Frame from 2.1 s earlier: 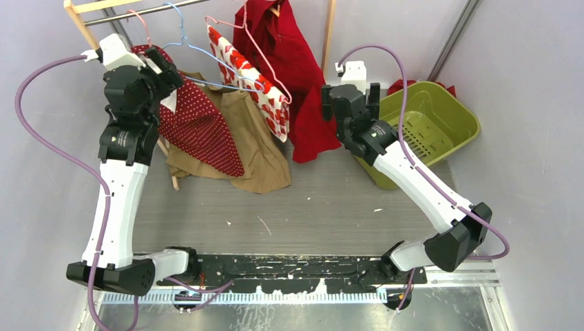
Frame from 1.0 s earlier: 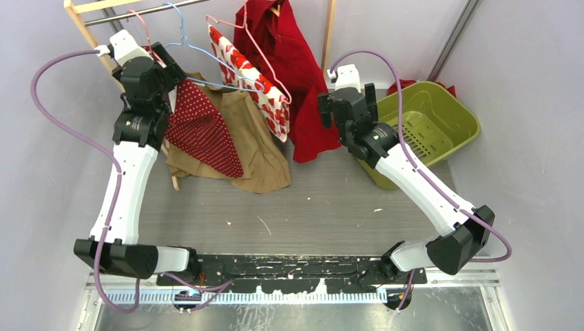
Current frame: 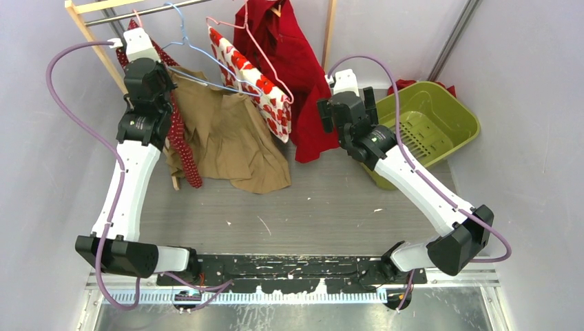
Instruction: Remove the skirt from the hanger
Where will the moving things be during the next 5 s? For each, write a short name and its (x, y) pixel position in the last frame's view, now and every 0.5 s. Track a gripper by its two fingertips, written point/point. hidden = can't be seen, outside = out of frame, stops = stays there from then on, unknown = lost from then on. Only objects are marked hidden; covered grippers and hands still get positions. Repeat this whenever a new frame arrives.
red polka-dot skirt: (165, 104) (161, 97) (157, 90) (158, 87) (157, 87) (155, 90) (153, 95) (164, 140) (181, 161) (199, 186) (202, 190)
pink wire hanger: (146, 57) (145, 56) (144, 55) (145, 54) (145, 56) (142, 62) (139, 73) (152, 113) (183, 127) (194, 153) (196, 160)
robot's left gripper: (156, 70)/(156, 70) (153, 65)/(153, 65) (150, 65)/(151, 65) (151, 57)/(152, 57) (148, 68)/(149, 68) (158, 61)/(159, 61) (149, 78)/(150, 78) (159, 120)/(160, 120) (190, 138)/(191, 138) (200, 162)/(200, 162) (202, 168)/(202, 168)
robot's right gripper: (334, 116)/(365, 109) (334, 123)/(364, 115) (333, 126)/(361, 118) (330, 129)/(358, 120) (329, 132)/(356, 123) (328, 135)/(354, 126) (328, 138)/(354, 128) (330, 137)/(357, 126) (304, 122)/(328, 111) (277, 139)/(295, 129) (236, 154)/(253, 140)

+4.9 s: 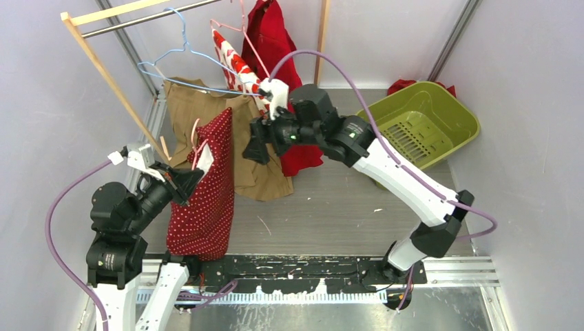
red polka-dot skirt: (203, 190) (202, 192) (203, 193) (203, 193) (203, 199) (203, 203) (203, 201) (204, 200) (204, 199) (210, 189) (229, 179)
pink wire hanger: (196, 160) (196, 160) (196, 160) (196, 160) (199, 167) (200, 167) (199, 161) (200, 159) (200, 159) (202, 154) (206, 136)
robot's left gripper: (201, 168)/(202, 168) (202, 169)/(202, 169) (201, 167)/(202, 167) (201, 166)/(202, 166) (201, 177)/(202, 177) (202, 179)/(203, 179) (201, 169)/(202, 169) (202, 168)/(203, 168) (202, 169)/(203, 169) (201, 170)/(202, 170) (200, 181)/(200, 181)
robot's right gripper: (244, 154)/(261, 140) (215, 153)/(232, 144) (209, 150)/(226, 140) (218, 153)/(223, 150) (253, 109)/(256, 108) (236, 130)/(252, 121) (224, 154)/(243, 139) (215, 149)/(234, 134) (216, 149)/(219, 148) (226, 135)/(226, 135) (263, 106)/(263, 106)

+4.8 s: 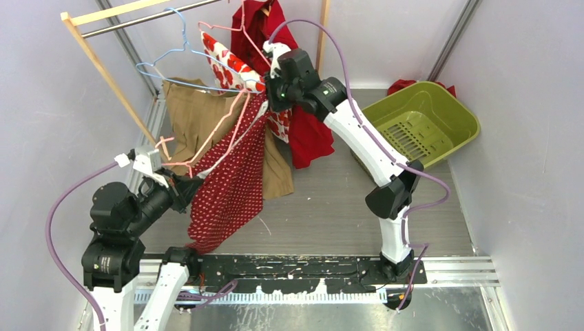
red polka-dot skirt: (229, 176) (229, 186) (236, 189) (299, 138) (364, 96) (408, 104) (405, 128) (403, 139) stops
pink wire hanger: (209, 142) (200, 125) (190, 112) (178, 136) (172, 155) (172, 159) (173, 155) (166, 147) (148, 134) (140, 112) (146, 85)
robot's left gripper: (201, 177)/(202, 177) (189, 149)/(190, 150) (188, 127)/(188, 127) (177, 165)/(178, 166) (167, 180)/(167, 181) (165, 180)/(166, 180) (168, 175)/(169, 175) (169, 167)/(170, 168) (150, 170)/(151, 170) (140, 129)/(141, 129) (149, 82)/(150, 82)
robot's right gripper: (266, 103)/(266, 103) (255, 125)/(255, 125) (258, 136)/(258, 136) (317, 77)/(318, 76) outside outside (401, 117)/(401, 117) (404, 94)/(424, 108) (385, 49)/(412, 63) (379, 35)/(403, 49) (397, 38)/(417, 55)

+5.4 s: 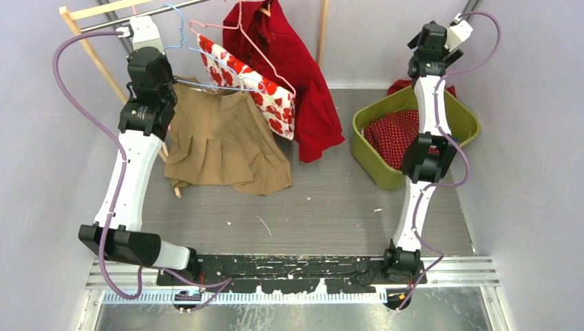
pink wire hanger: (151, 64) (139, 72) (131, 76) (136, 68) (141, 60) (140, 58) (134, 62) (129, 66) (128, 71) (127, 80) (127, 84)
robot's left gripper: (152, 65)/(153, 65) (131, 77)/(132, 76) (132, 81)/(133, 81) (142, 85)/(142, 85) (142, 49)/(143, 49) (145, 48)/(146, 48) (138, 58)/(139, 58) (132, 63)/(133, 63) (135, 75)/(136, 75) (125, 84)/(132, 82) (100, 94)/(137, 82)
robot's right gripper: (420, 43)/(437, 61) (412, 51)/(430, 67) (409, 43)/(427, 59) (404, 46)/(423, 62) (398, 43)/(417, 59) (397, 50)/(414, 66) (397, 51)/(415, 67) (403, 55)/(421, 70) (412, 56)/(430, 71) (413, 57)/(430, 72) (410, 63)/(428, 78)

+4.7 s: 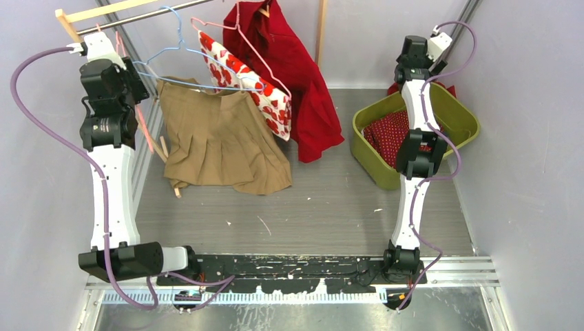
pink wire hanger: (126, 84) (128, 84) (130, 84) (134, 87) (133, 84) (138, 82) (137, 81) (135, 79) stops
tan pleated skirt: (223, 141) (223, 141) (223, 141) (223, 141) (223, 141) (223, 141) (223, 141) (220, 146) (218, 151) (217, 152) (220, 146)
robot's left gripper: (119, 87)/(135, 82) (92, 99)/(132, 86) (129, 98)/(163, 90) (174, 67)/(206, 63) (179, 69)/(211, 60) (188, 63)/(219, 52) (186, 65)/(218, 53) (163, 77)/(197, 64) (162, 80)/(195, 70) (187, 69)/(188, 69) (191, 67)/(192, 67)
robot's right gripper: (412, 59)/(429, 75) (410, 61)/(428, 76) (412, 57)/(431, 73) (411, 54)/(431, 70) (413, 54)/(433, 70) (417, 54)/(436, 71) (420, 54)/(439, 72) (420, 56)/(438, 73) (419, 59)/(437, 76) (424, 61)/(442, 79) (424, 63)/(442, 81)

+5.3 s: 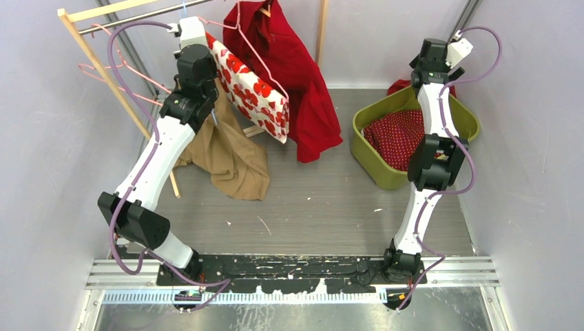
tan pleated skirt: (223, 141) (228, 130) (228, 127) (224, 125) (214, 140) (206, 164) (205, 173) (204, 181) (204, 184) (205, 187) (208, 181)
blue wire hanger: (199, 64) (202, 60) (197, 62) (190, 63) (184, 87) (182, 122) (186, 138) (184, 147) (186, 148) (189, 150) (193, 151)
robot's left gripper: (194, 58)/(195, 58) (196, 48)/(197, 48) (191, 50)/(192, 50) (187, 58)/(188, 58) (185, 76)/(186, 76) (183, 117)/(184, 117) (187, 134)/(188, 134) (186, 142)/(187, 142) (187, 144)/(188, 144) (188, 145)/(189, 145) (192, 150)/(193, 150)
robot's right gripper: (424, 65)/(442, 83) (423, 68)/(440, 85) (422, 70)/(439, 87) (419, 74)/(436, 90) (398, 69)/(420, 82) (311, 85)/(341, 84) (242, 121)/(268, 109) (213, 118)/(238, 105) (208, 128)/(229, 118) (221, 123)/(222, 122) (235, 108)/(236, 108)

